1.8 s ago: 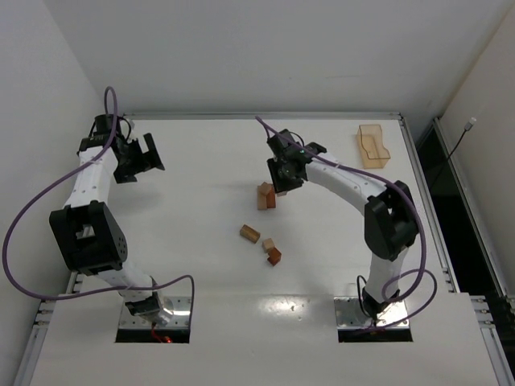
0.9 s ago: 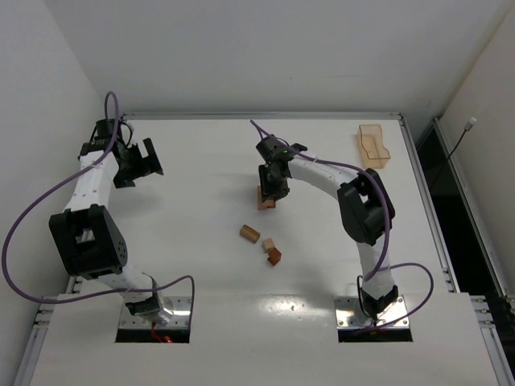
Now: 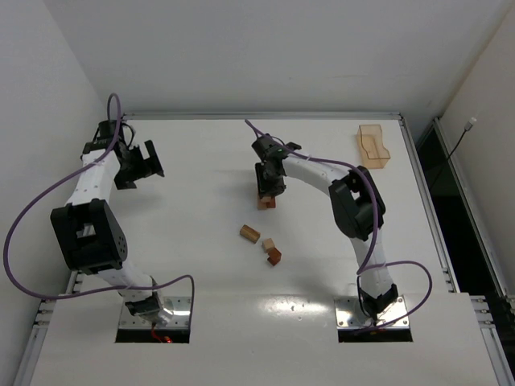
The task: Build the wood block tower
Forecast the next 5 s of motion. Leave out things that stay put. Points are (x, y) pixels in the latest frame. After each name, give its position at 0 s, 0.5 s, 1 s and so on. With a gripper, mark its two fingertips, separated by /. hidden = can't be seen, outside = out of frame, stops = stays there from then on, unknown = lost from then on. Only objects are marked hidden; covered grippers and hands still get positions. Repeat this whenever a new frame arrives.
long brown wood block: (249, 233) (249, 233) (249, 233) (249, 233) (249, 233) (249, 233) hidden hidden hidden (253, 231) (258, 182)
robot's left gripper: (139, 185)/(164, 175) (139, 183)/(164, 173) (138, 177)/(163, 167) (134, 179)/(160, 170) (126, 178)/(154, 170) (135, 179)/(161, 172) (139, 180)/(164, 173) (138, 184)/(163, 176) (135, 184)/(161, 176) (136, 185)/(161, 177) (134, 190)/(160, 181)
robot's right gripper: (263, 198)/(268, 197) (259, 200)/(277, 197) (253, 201)/(266, 182) (239, 253)/(242, 237) (241, 241)/(246, 224) (275, 238)/(263, 217) (272, 233)/(255, 221) (268, 232)/(253, 224) (260, 225)/(252, 221) (262, 228)/(257, 225) (253, 170)/(257, 165)

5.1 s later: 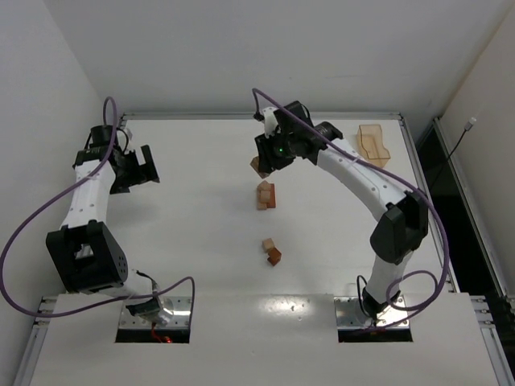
long brown wood block: (260, 167) (270, 174) (270, 181) (267, 182) (266, 185) stops
robot's left gripper: (133, 189)/(159, 180) (129, 187)/(156, 179) (129, 189)/(156, 180) (130, 189)/(156, 180) (130, 190)/(157, 181) (130, 190)/(157, 181) (130, 190)/(157, 181) (130, 191)/(157, 182) (134, 191)/(161, 184) (177, 186)/(200, 189) (215, 186)/(222, 187)
robot's right gripper: (260, 170)/(265, 167) (271, 172)/(277, 172) (269, 181)/(275, 180) (264, 181)/(270, 180) (263, 185)/(269, 184) (263, 186)/(269, 185) (261, 189)/(272, 188) (248, 191)/(267, 185) (264, 173)/(282, 162) (281, 212)/(286, 199) (304, 178)/(320, 169)

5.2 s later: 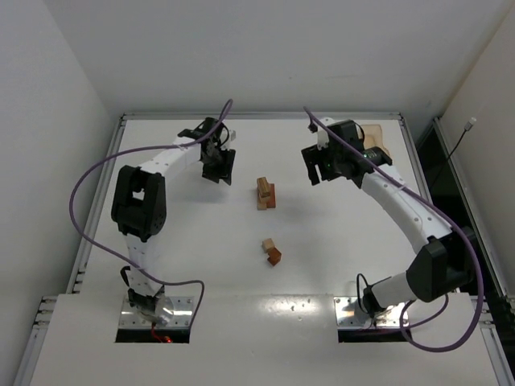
robot's left gripper: (222, 183)/(230, 184) (239, 187)/(250, 190) (241, 185)/(255, 188) (238, 184)/(256, 188) (235, 183)/(256, 188) (234, 183)/(256, 188) (235, 181)/(257, 186) (235, 180)/(257, 186) (191, 179)/(216, 178) (154, 195)/(178, 189) (159, 195)/(183, 189)
robot's right gripper: (310, 176)/(328, 169) (319, 172)/(337, 168) (319, 172)/(337, 168) (318, 172)/(335, 168) (316, 173)/(333, 169) (316, 174)/(333, 170) (316, 175)/(333, 171) (315, 175)/(332, 171) (297, 188)/(316, 176) (294, 259)/(293, 238) (294, 274)/(285, 253)

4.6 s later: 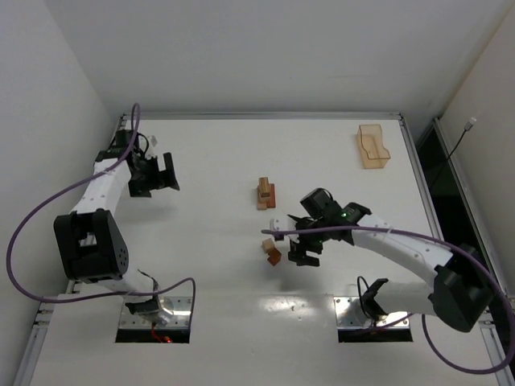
reddish-brown arch block: (274, 257) (274, 257) (274, 257) (274, 257) (274, 257) (274, 257) (274, 257) (274, 257) (274, 257) (274, 197) (280, 208)
robot's left gripper: (154, 195)/(179, 188) (159, 195)/(183, 189) (159, 195)/(183, 190) (211, 198)/(233, 209) (263, 226)/(275, 240) (269, 243)/(277, 252) (272, 246)/(280, 256) (271, 252)/(279, 261) (273, 255)/(276, 259) (272, 205)/(276, 208) (270, 208)/(271, 212)
robot's right gripper: (296, 264)/(294, 242) (294, 274)/(284, 254) (287, 262)/(275, 243) (296, 224)/(299, 208) (363, 200)/(381, 197) (372, 207)/(390, 207) (372, 206)/(390, 207) (373, 206)/(391, 208) (370, 206)/(387, 207) (335, 206)/(346, 202) (322, 174)/(326, 165)

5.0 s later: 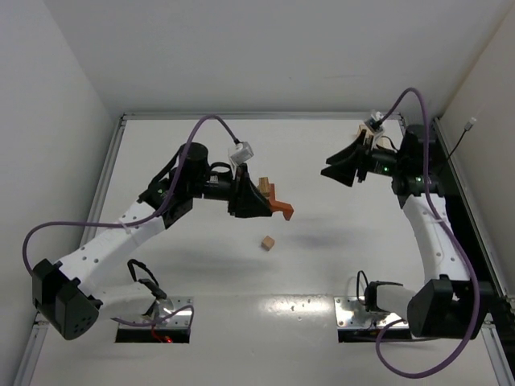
reddish-brown arch block: (280, 209) (284, 215) (283, 212) (282, 209) (283, 207) (283, 208) (282, 212) (283, 191) (279, 176) (267, 176) (267, 179)
robot's left gripper: (270, 209)/(270, 213) (273, 215)/(272, 219) (272, 207)/(271, 211) (272, 207)/(271, 211) (274, 205)/(273, 209) (275, 206)/(274, 209) (277, 193)/(277, 207) (231, 164)/(247, 171) (189, 182)/(212, 180) (185, 192)/(206, 189) (185, 191)/(207, 188)
robot's right gripper: (322, 173)/(325, 163) (308, 193)/(304, 180) (296, 203)/(291, 195) (294, 207)/(290, 201) (290, 210)/(285, 206) (287, 210)/(285, 208) (286, 212)/(284, 210) (282, 200)/(283, 197) (275, 176)/(280, 176) (264, 174)/(270, 173) (264, 178)/(269, 178)

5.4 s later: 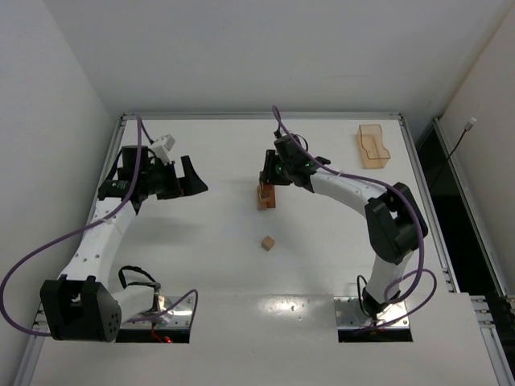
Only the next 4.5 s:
robot's right gripper: (263, 180)/(268, 180) (261, 179)/(266, 179) (261, 179)/(266, 179) (261, 179)/(267, 179) (261, 178)/(267, 178) (261, 181)/(267, 181) (261, 181)/(267, 181) (261, 181)/(267, 181) (260, 182)/(268, 182) (252, 184)/(274, 182)

